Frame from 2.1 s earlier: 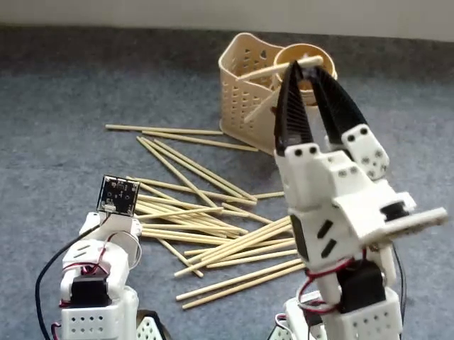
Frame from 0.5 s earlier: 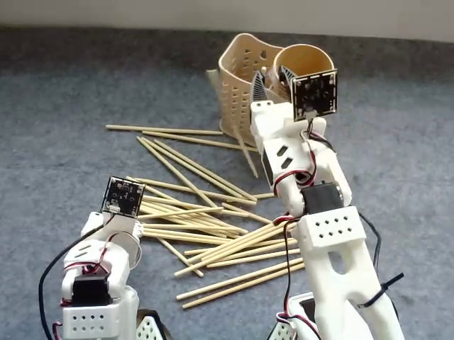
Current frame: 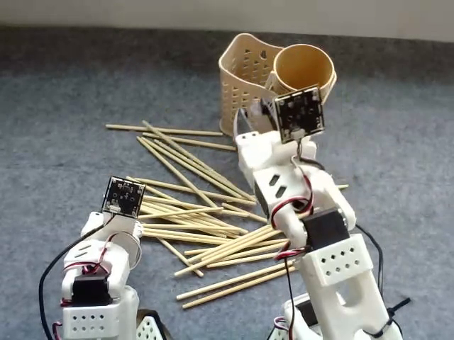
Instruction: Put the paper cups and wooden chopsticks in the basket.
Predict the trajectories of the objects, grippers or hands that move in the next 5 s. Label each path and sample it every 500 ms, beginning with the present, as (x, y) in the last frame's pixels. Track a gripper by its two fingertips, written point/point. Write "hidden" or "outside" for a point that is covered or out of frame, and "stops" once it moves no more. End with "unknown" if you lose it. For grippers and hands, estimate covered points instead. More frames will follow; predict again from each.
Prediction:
wooden chopstick: (179, 174) (179, 174) (179, 174) (179, 174) (177, 175) (188, 169) (205, 176) (224, 217) (224, 210) (217, 150) (219, 57)
right gripper: (240, 109)/(262, 101) (216, 150)/(238, 142) (198, 166)/(217, 158) (180, 183)/(196, 174) (179, 183)/(187, 178) (191, 178)/(198, 174) (206, 185)/(214, 181) (223, 222)/(230, 217) (225, 216)/(232, 212) (219, 168)/(227, 164) (222, 90)/(230, 88)

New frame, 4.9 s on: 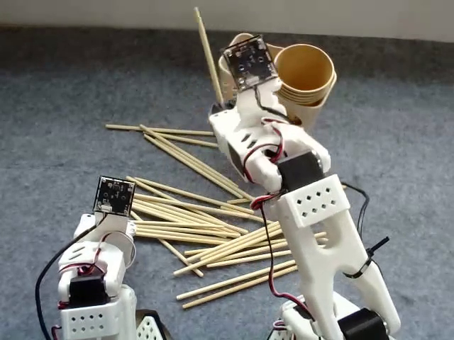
wooden chopstick: (211, 67) (250, 18) (255, 23) (262, 53) (265, 76) (261, 90) (258, 101) stops
right gripper: (216, 106)/(225, 103) (243, 28)/(253, 28) (247, 28)/(258, 30) (256, 37)/(270, 35) (253, 62)/(268, 57) (231, 113)/(246, 105) (214, 155)/(229, 144) (214, 159)/(229, 148) (211, 162)/(226, 150) (213, 172)/(228, 161) (240, 176)/(255, 169)

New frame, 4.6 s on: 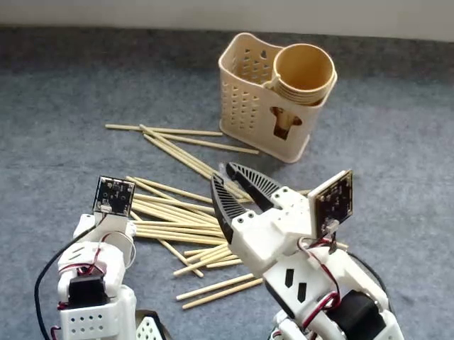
wooden chopstick: (287, 194) (287, 194) (287, 194) (287, 194) (287, 194) (287, 194) (299, 202) (296, 198) (283, 190) (266, 164) (262, 110)
right gripper: (214, 174)/(228, 164) (246, 176)/(262, 170) (279, 178)/(295, 177) (312, 180)/(328, 184) (316, 184)/(330, 190) (319, 188)/(332, 196) (319, 190)/(325, 195) (317, 177)/(323, 182) (309, 164)/(315, 169) (294, 124)/(301, 128) (287, 76)/(294, 79)

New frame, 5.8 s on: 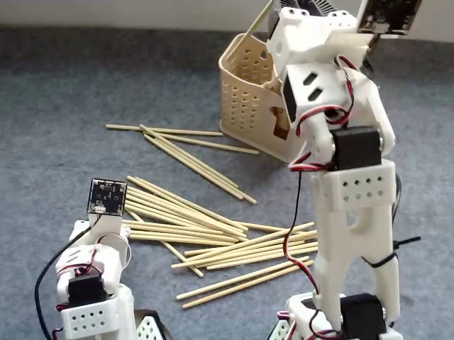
wooden chopstick: (262, 16) (262, 22) (263, 31) (264, 46) (261, 62) (258, 79) (257, 89) stops
wooden chopstick: (286, 231) (286, 231) (286, 231) (286, 231) (286, 231) (286, 231) (286, 231) (286, 231) (284, 228) (281, 229) (270, 227)
right gripper: (278, 0)/(287, 0) (279, 0)/(287, 0) (274, 9)/(283, 10) (262, 47)/(273, 47) (262, 90)/(274, 88) (261, 133)/(276, 128) (269, 178)/(285, 173) (284, 218)/(301, 217) (283, 229)/(299, 228) (285, 226)/(294, 226) (281, 217)/(288, 218)

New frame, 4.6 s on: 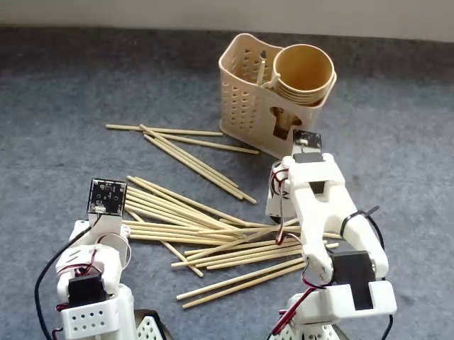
wooden chopstick: (249, 238) (252, 236) (268, 245) (267, 231) (268, 212) (273, 137) (277, 63) (274, 38) (272, 34) hidden (255, 94)
wooden chopstick: (281, 229) (267, 227) (268, 222) (263, 227) (193, 270) (200, 267) (208, 265) (215, 262) (219, 261) stops
right gripper: (285, 225)/(293, 225) (280, 215)/(287, 216) (276, 209)/(283, 210) (272, 188)/(279, 189) (280, 157)/(287, 159) (291, 95)/(299, 97) (301, 33)/(310, 35) (299, 10)/(308, 12) (294, 3)/(303, 5) (272, 27)/(293, 26) (254, 98)/(276, 91)

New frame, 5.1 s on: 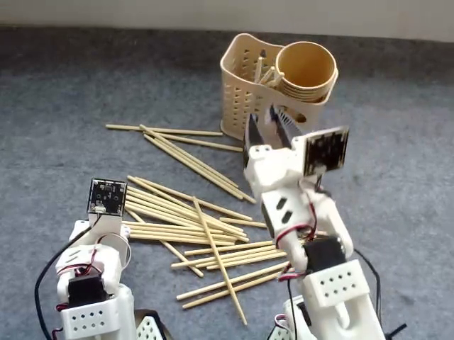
wooden chopstick: (219, 261) (219, 261) (219, 261) (219, 261) (219, 261) (219, 261) (209, 261) (191, 254) (186, 237) (179, 183) (177, 84)
left gripper: (109, 226)/(116, 227) (105, 224)/(113, 224) (107, 211)/(115, 211) (114, 193)/(122, 193) (148, 196)/(164, 196) (176, 205)/(196, 207) (189, 209)/(203, 210) (192, 202)/(199, 203) (181, 186)/(188, 186) (164, 126)/(171, 125) (143, 27)/(152, 24)
right gripper: (251, 114)/(272, 106) (258, 148)/(269, 145) (280, 147)/(287, 146) (284, 145)/(292, 144) stops

